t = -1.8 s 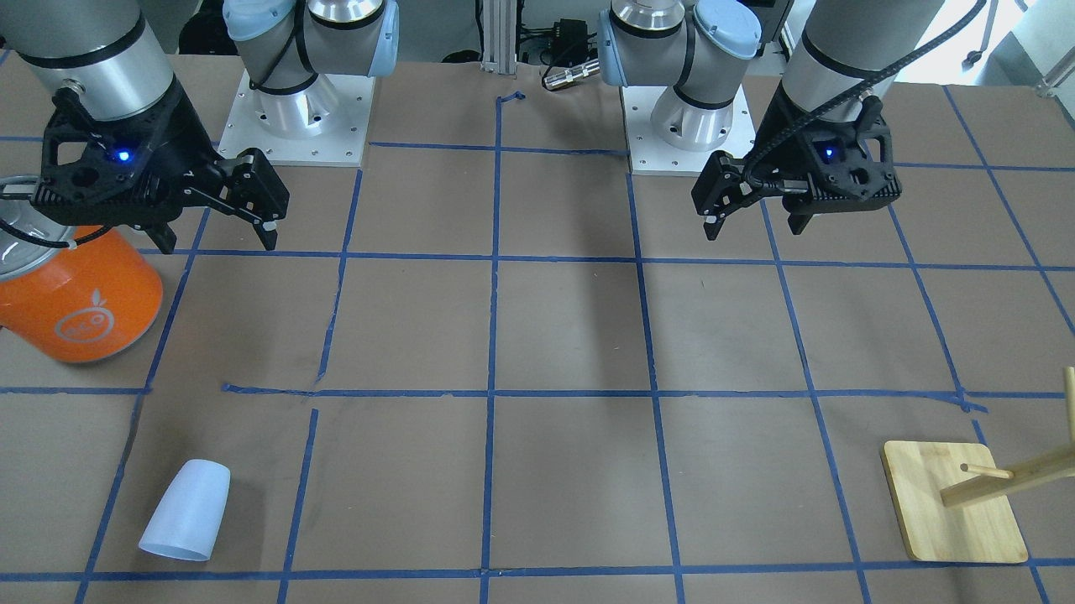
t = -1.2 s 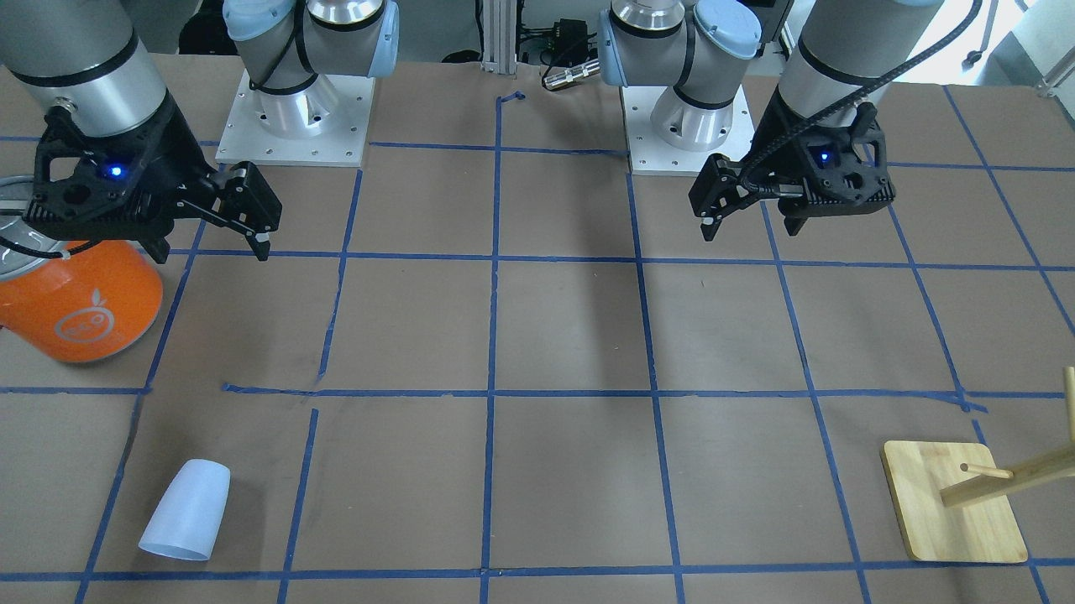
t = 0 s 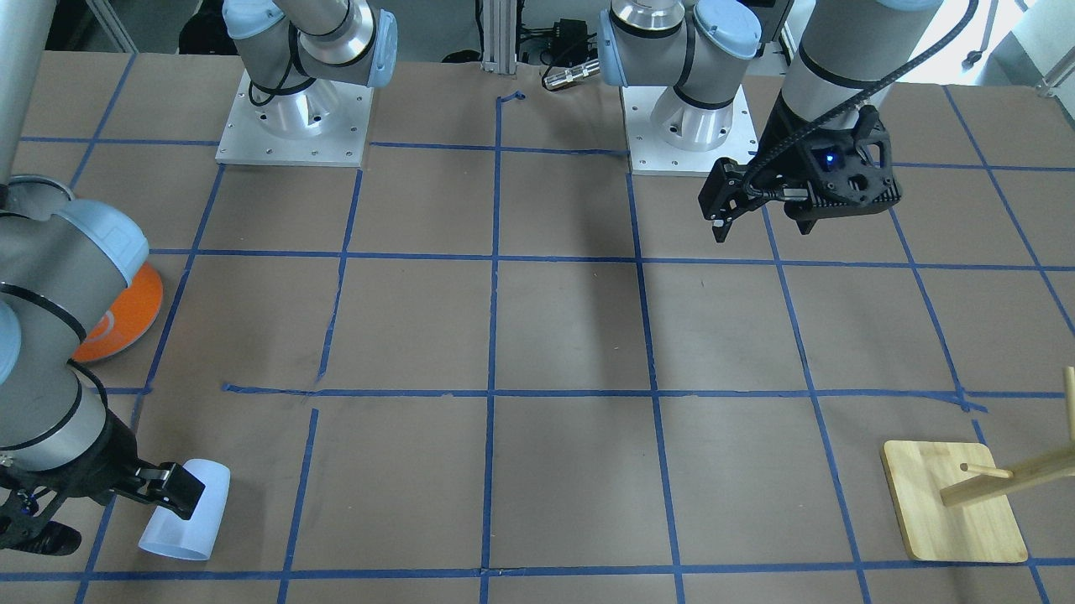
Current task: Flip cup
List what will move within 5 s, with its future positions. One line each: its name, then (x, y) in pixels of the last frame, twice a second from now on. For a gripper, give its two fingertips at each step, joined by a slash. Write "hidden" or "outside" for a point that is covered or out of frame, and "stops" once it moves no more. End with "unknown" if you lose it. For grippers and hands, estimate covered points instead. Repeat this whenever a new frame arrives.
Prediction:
light blue cup: (186, 510) (186, 510) (186, 510) (186, 510) (189, 504) hidden hidden hidden (529, 401) stops
robot's left gripper: (797, 232)/(721, 238) (797, 231)/(721, 238) (798, 231)/(722, 238) (797, 232)/(721, 239) (797, 233)/(721, 240) (795, 234)/(720, 241) (807, 234)/(732, 242) (881, 237)/(808, 248) (886, 238)/(813, 248) (882, 234)/(810, 244) (877, 230)/(805, 239)
robot's right gripper: (188, 511)/(114, 498) (201, 530)/(129, 521) (214, 533)/(144, 526) (220, 535)/(154, 530) (205, 532)/(176, 530) (243, 518)/(219, 519) (390, 482)/(368, 493) (497, 441)/(481, 457) (550, 404)/(541, 422) (553, 408)/(550, 426) (563, 400)/(562, 419)

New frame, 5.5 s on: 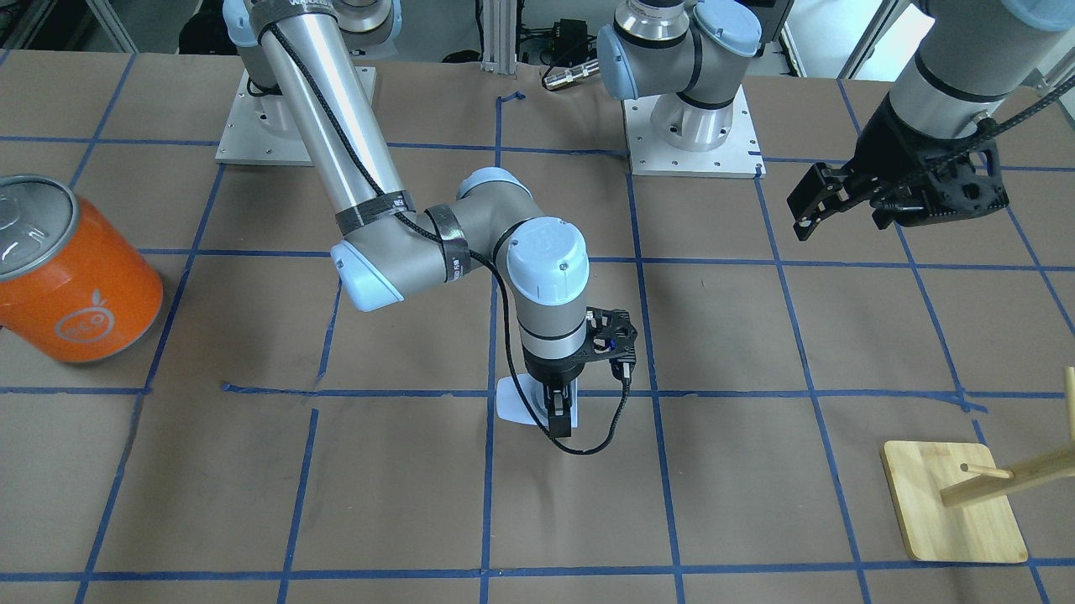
robot's left gripper: (872, 228)/(801, 238) (871, 228)/(800, 237) (872, 227)/(801, 236) (872, 225)/(801, 235) (865, 219)/(796, 229) (871, 231)/(801, 243) (822, 288)/(754, 288) (718, 367)/(658, 357) (641, 399)/(585, 386) (606, 399)/(553, 388) (586, 397)/(535, 387)
robot's right gripper: (558, 395)/(559, 414) (556, 394)/(557, 412) (554, 389)/(555, 415) (552, 379)/(554, 421) (556, 371)/(557, 415) (498, 348)/(487, 400) (408, 327)/(363, 382) (313, 258)/(221, 295) (276, 215)/(176, 227) (274, 213)/(176, 221) (277, 212)/(183, 216)

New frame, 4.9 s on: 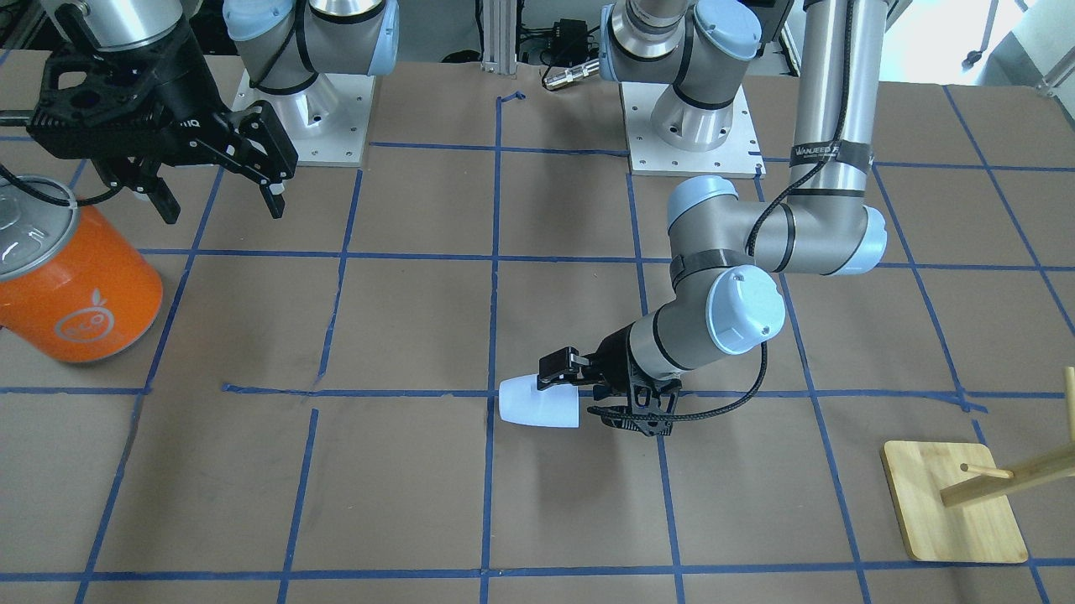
light blue cup: (539, 401) (539, 402) hidden hidden hidden hidden hidden hidden (769, 476) stops
robot's left gripper: (589, 397)/(537, 387) (573, 397)/(526, 389) (542, 406)/(532, 406) (583, 431)/(578, 432) (699, 460)/(693, 460) (738, 488)/(732, 488) (740, 486)/(734, 486) (739, 483)/(730, 483) (777, 470)/(717, 471) (824, 391)/(742, 394) (831, 263)/(746, 264)
robot's right gripper: (276, 213)/(181, 217) (264, 205)/(170, 204) stops

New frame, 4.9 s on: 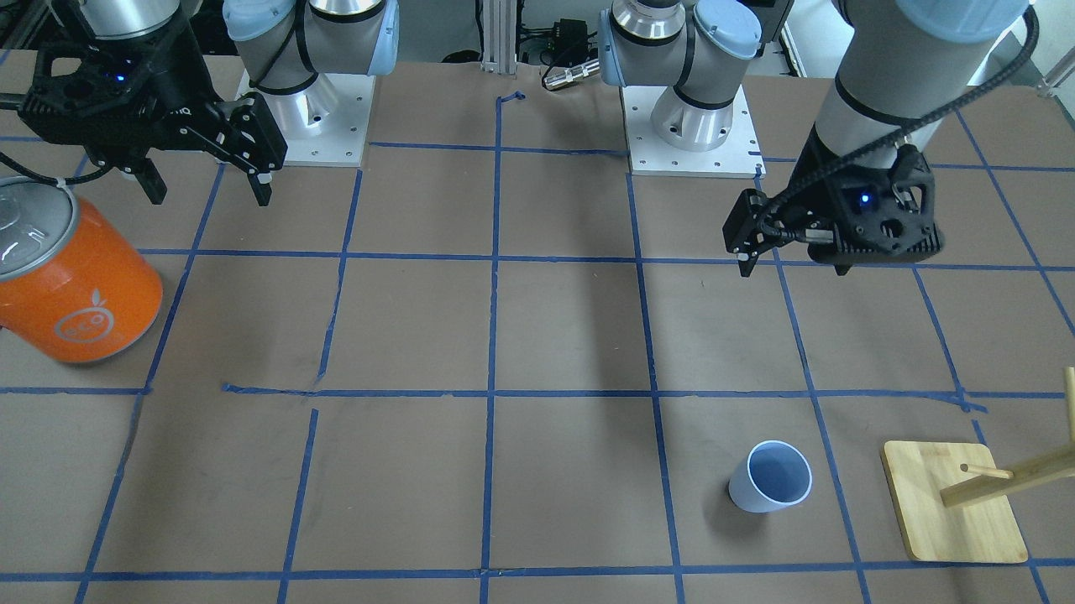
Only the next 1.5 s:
robot's left gripper: (834, 272)/(748, 273) (818, 229)/(735, 230) (803, 215)/(722, 212) (794, 211)/(714, 207)

